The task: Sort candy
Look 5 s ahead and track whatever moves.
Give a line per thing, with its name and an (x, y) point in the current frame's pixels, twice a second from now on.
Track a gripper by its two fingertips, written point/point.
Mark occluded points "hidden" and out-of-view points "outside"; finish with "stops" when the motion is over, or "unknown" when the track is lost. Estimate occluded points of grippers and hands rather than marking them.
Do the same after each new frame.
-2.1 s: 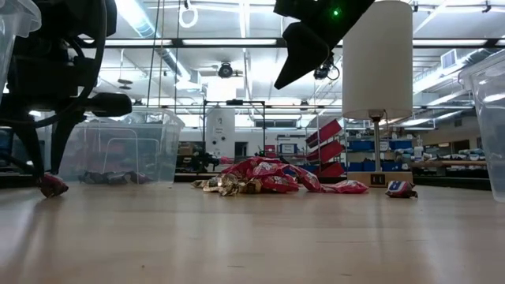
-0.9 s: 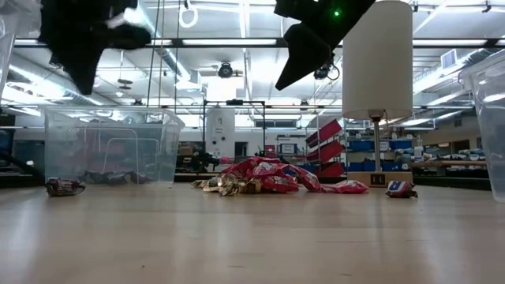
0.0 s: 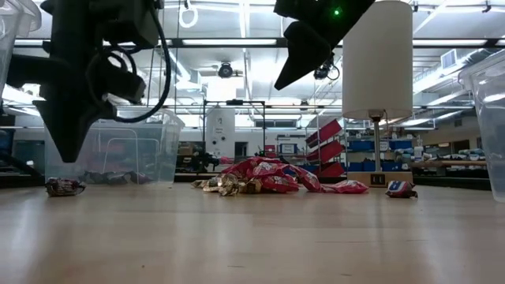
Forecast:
brown wrapped candy bar: (65, 187) (65, 187) (65, 187) (65, 187) (65, 187) (64, 187) (47, 187) (42, 187) (46, 187) (53, 187) (63, 187)
robot's left gripper: (71, 161)/(70, 160) (88, 161)/(87, 160) (92, 163)/(89, 163) (103, 163)/(101, 163) (82, 171)/(80, 171) (82, 176)/(78, 177) (70, 186)/(64, 188) (69, 172)/(55, 174) (62, 174)/(42, 174) (71, 176)/(53, 177) (68, 176)/(68, 176)
robot's right gripper: (277, 88)/(280, 87) (278, 90)/(281, 88) (280, 91)/(282, 89) (291, 113)/(293, 110) (289, 116)/(291, 113) (286, 114)/(288, 111) stops

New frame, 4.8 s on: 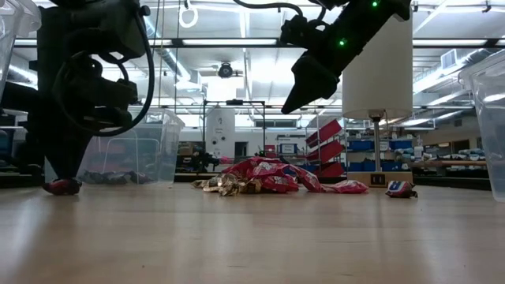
brown wrapped candy bar: (62, 187) (69, 186) (77, 185) (77, 186) (77, 186) (78, 182) (80, 176) (87, 163) (124, 109) (148, 61) (135, 65)
robot's left gripper: (70, 176)/(65, 177) (81, 173)/(81, 173) (87, 162)/(83, 163) (93, 165)/(74, 168) (87, 176)/(69, 181) (83, 183)/(64, 187) (80, 188)/(67, 192) (94, 166)/(91, 167) (136, 107)/(134, 108) (156, 53)/(156, 54) (142, 67)/(143, 66)

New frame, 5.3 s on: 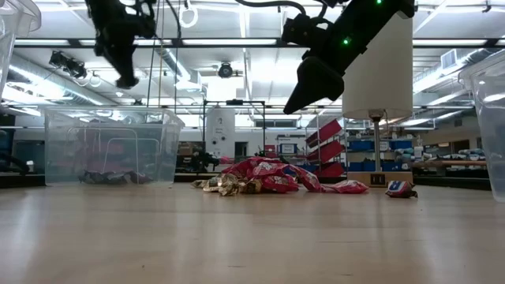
brown wrapped candy bar: (127, 82) (104, 108) (96, 116) (101, 142) (105, 168) (104, 175) stops
robot's left gripper: (129, 85)/(130, 85) (106, 110)/(107, 110) (99, 119)/(99, 120) (106, 118)/(106, 119) (107, 117)/(108, 120) (107, 117)/(109, 120) (137, 95)/(139, 97) (174, 46)/(174, 45) (173, 33)/(173, 31) (174, 34)/(174, 31) (177, 38)/(177, 36)
robot's right gripper: (286, 113)/(287, 109) (286, 113)/(287, 110) (286, 113)/(287, 110) (286, 113)/(287, 110) (286, 113)/(287, 110) (286, 113)/(288, 110) (283, 82)/(285, 81) (283, 59)/(283, 60) (328, 80)/(325, 83) (343, 99)/(339, 101) (376, 156)/(369, 154)

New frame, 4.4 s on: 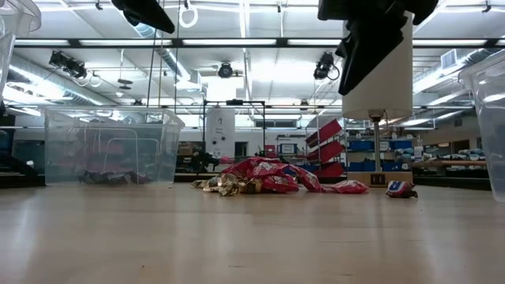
brown candy bar with blue lettering: (401, 189) (401, 189) (401, 189) (401, 189) (401, 189) (403, 190) (409, 188) (389, 186) (311, 134) (282, 90) (270, 50)
robot's left gripper: (174, 33)/(173, 30) (177, 37)/(177, 36) (177, 40)/(177, 39) (178, 43)/(178, 42) (182, 44)/(182, 43) (186, 47)/(186, 45) (186, 47)/(187, 46) (188, 46)/(188, 45) (195, 39)/(195, 36) (207, 43)/(205, 41) (224, 35)/(224, 33)
robot's right gripper: (347, 90)/(343, 93) (359, 150)/(353, 148) (396, 168)/(385, 166) (407, 177)/(387, 173) (413, 179)/(387, 174) (408, 181)/(382, 176) (426, 199)/(398, 194) (400, 196)/(395, 194) (303, 137)/(303, 137) (224, 8)/(224, 8) outside

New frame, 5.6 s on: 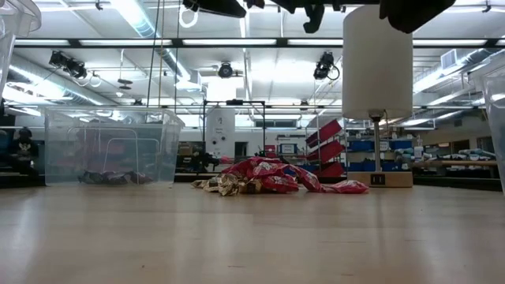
brown candy bar with blue lettering: (254, 2) (255, 2) (257, 2) (257, 2) (258, 3) (255, 44) (197, 141) (159, 188) stops
robot's left gripper: (242, 16)/(244, 15) (244, 11)/(249, 8) (247, 5)/outside (248, 3)/outside (249, 2)/(249, 2) (248, 6)/(248, 6) (222, 33)/(222, 33) (188, 85)/(188, 85) (179, 136)/(179, 136) (165, 153)/(165, 153) (165, 166)/(163, 169)
robot's right gripper: outside outside outside outside outside outside (261, 12)/(261, 13) (260, 31)/(260, 31) stops

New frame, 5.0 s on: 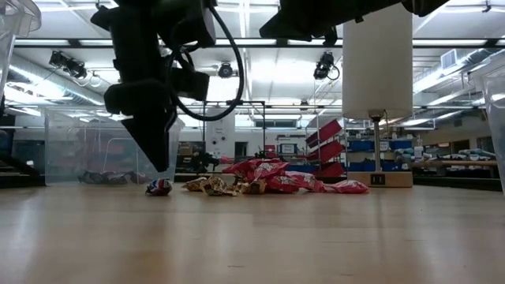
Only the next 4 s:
brown candy bar with blue lettering: (159, 188) (161, 187) (166, 186) (169, 183) (178, 109) (166, 39) (129, 71) (124, 114) (119, 158)
robot's left gripper: (165, 166)/(163, 169) (155, 182)/(152, 189) (161, 187)/(157, 192) (161, 188)/(160, 189) (177, 123)/(177, 123) (162, 37)/(162, 37) (120, 74)/(120, 74) (117, 103)/(117, 103) (115, 105)/(117, 107)
robot's right gripper: (261, 35)/(261, 35) (261, 35)/(261, 35) (261, 35)/(261, 35) (261, 37)/(261, 37) (273, 45)/(273, 45) stops

